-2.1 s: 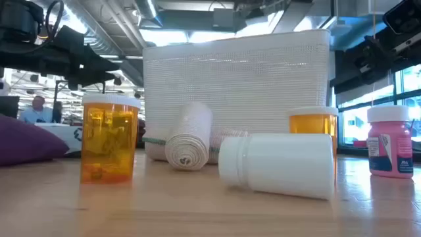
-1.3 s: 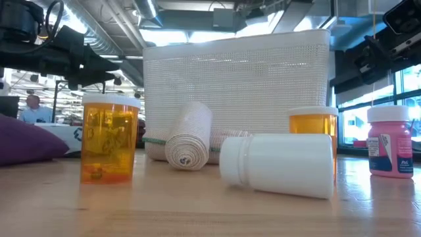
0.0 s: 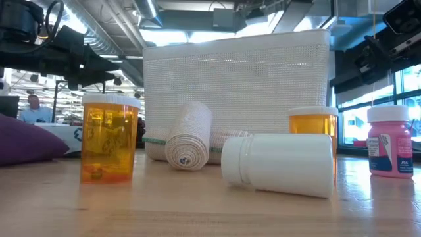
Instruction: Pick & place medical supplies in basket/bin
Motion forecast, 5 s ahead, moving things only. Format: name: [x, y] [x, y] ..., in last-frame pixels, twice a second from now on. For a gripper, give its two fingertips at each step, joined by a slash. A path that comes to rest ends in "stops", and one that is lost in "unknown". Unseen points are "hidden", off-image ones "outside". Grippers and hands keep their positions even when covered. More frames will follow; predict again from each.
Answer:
robot's left gripper: [116, 77]/[119, 69] [116, 77]/[119, 69] [116, 77]/[119, 69] [116, 77]/[119, 69] [115, 77]/[119, 69] [116, 71]/[119, 62] [120, 69]/[117, 55] [120, 69]/[115, 52] [115, 29]/[105, 8] [123, 26]/[113, 13] [115, 58]/[103, 52]
robot's right gripper: outside/[373, 25] outside/[373, 25] outside/[373, 23] outside/[375, 11] outside outside outside outside outside outside outside/[373, 1]

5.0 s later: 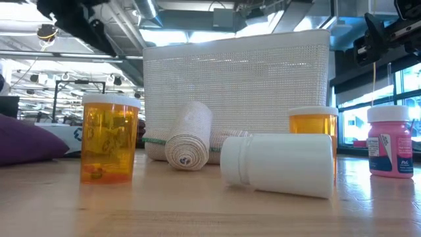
white pouch with recycling symbols: [64, 140] [64, 140] [64, 140] [64, 141] [64, 141] [64, 140] [64, 139] [63, 138] [62, 118] [93, 47] [156, 5]
robot's left gripper: [115, 58]/[103, 52] [101, 92]/[83, 90] [88, 123]/[65, 126] [79, 138]/[57, 147] [93, 140]/[78, 151] [80, 139]/[67, 147] [74, 134]/[66, 136] [70, 129]/[70, 129] [76, 93]/[76, 93] [86, 18]/[86, 18] outside

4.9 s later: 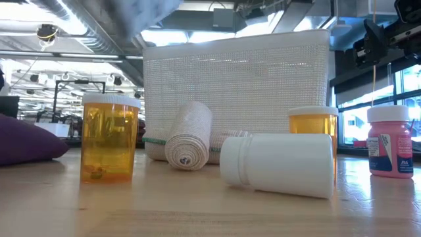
white mesh basket: [237, 98] [237, 98] [237, 98] [219, 98] [219, 98] [219, 98] [218, 97] [217, 97] [216, 95] [216, 95] [212, 96]
white pouch with recycling symbols: [142, 4] [209, 8] hidden hidden hidden hidden hidden hidden hidden hidden hidden
robot's left gripper: outside outside [209, 73]/[209, 73] [199, 106]/[199, 106] [200, 104]/[201, 104] [218, 81]/[219, 79] [233, 78]/[233, 78] [237, 113]/[237, 113] [231, 120]/[231, 120] [218, 143]/[218, 143] [205, 140]/[205, 140]
robot's right gripper: outside/[372, 8] outside/[372, 8] outside/[372, 9] outside/[372, 8] outside/[372, 8] outside/[372, 8] outside/[372, 8] outside/[371, 10] outside/[371, 16] stops

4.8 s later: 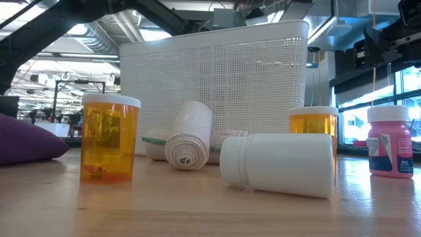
white mesh basket: [216, 95] [205, 97] stops
robot's left gripper: [213, 143]/[213, 143] [205, 131]/[205, 131] [220, 37]/[221, 37] [173, 5]/[173, 5] [133, 6]/[132, 6] [117, 30]/[112, 22] [111, 66]/[109, 60] [113, 85]/[114, 84] [121, 89]/[121, 89] stops
robot's right gripper: outside/[371, 17] outside/[371, 17] outside/[371, 17] outside/[372, 23] outside/[372, 22] outside/[372, 25] outside/[372, 25] outside/[355, 11] [374, 8]/[338, 39] outside/[330, 11] [303, 3]/[273, 33]

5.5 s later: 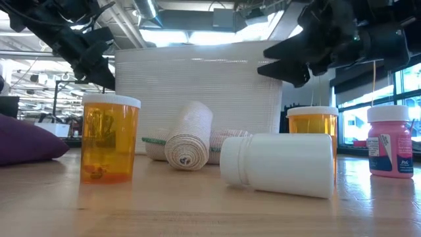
white mesh basket: [199, 100] [207, 102] [212, 103] stops
robot's left gripper: [121, 90]/[121, 90] [133, 82]/[133, 82] [131, 92]/[131, 92] [127, 64]/[127, 63] [118, 50]/[118, 49] [118, 50]/[118, 50] [118, 50]/[118, 50] [117, 53]/[117, 52] [118, 55]/[118, 55] [120, 63]/[121, 62] [122, 67]/[122, 67]
robot's right gripper: [261, 44]/[257, 62] [254, 61]/[259, 73] [258, 52]/[262, 67] [292, 24]/[292, 46] outside outside outside outside outside outside outside

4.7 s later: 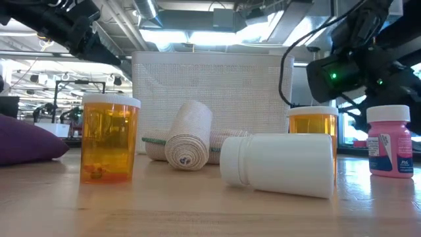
white bottle with green label: hidden hidden hidden [379, 100] [302, 63] [248, 55] [205, 48] hidden hidden hidden hidden
pink bottle with white cap: [390, 142] [390, 142] [390, 142] [380, 151] [363, 166] stops
robot's right gripper: outside outside outside [353, 78]/[360, 93] [244, 3]/[246, 24] outside [194, 41]/[202, 46] [198, 88]/[207, 91] [204, 109]/[213, 111] [211, 118]/[221, 119] [211, 118]/[223, 120]

